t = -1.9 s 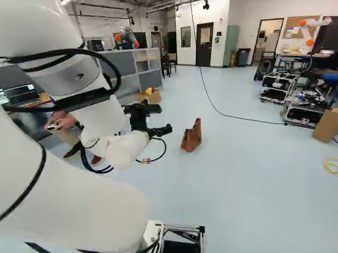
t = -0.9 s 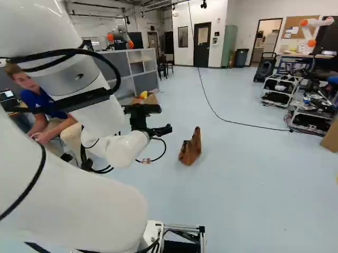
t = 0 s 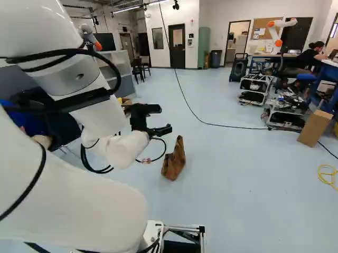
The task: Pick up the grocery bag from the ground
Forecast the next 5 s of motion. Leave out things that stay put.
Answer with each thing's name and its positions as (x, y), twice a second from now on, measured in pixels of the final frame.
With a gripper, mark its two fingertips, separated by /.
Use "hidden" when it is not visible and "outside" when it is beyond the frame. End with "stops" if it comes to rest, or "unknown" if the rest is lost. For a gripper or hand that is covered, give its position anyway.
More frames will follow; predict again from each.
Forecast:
brown grocery bag: (174, 161) (172, 171) (171, 176) (170, 180) stops
robot's right gripper: (146, 125)/(170, 126) (146, 125)/(170, 126) (147, 124)/(170, 124) (148, 122)/(170, 122) (149, 122)/(171, 122) (151, 131)/(172, 132) (153, 145)/(173, 145) (154, 156)/(173, 157) (156, 159)/(173, 162) (158, 161)/(173, 166) (160, 163)/(174, 168)

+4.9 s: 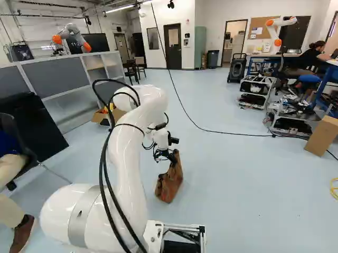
brown grocery bag: (170, 180) (170, 180) (170, 180) (170, 180) (170, 180) (169, 179) (168, 177) (168, 173) (169, 166) (171, 156) (172, 148)
robot's right gripper: (160, 163)/(174, 168) (161, 164)/(175, 169) (162, 165)/(176, 170) (164, 166)/(174, 170) (169, 169)/(169, 169) (169, 169)/(169, 169) (168, 166)/(168, 167) (167, 164)/(168, 164) (169, 156)/(169, 156) (170, 148)/(171, 148) (171, 138)/(172, 138)

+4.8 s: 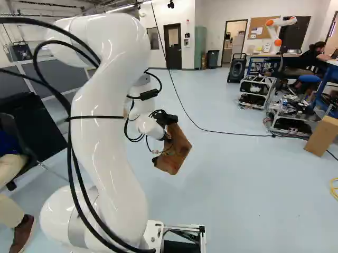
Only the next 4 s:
brown grocery bag: (172, 149) (172, 145) (172, 141) (171, 138) (169, 135) (165, 132) (163, 131) stops
robot's right gripper: (171, 142)/(172, 142) (172, 131)/(172, 132) (171, 133)/(172, 134) (170, 132)/(171, 132) (167, 129)/(167, 129) (162, 126)/(163, 126) (159, 125)/(160, 125) stops

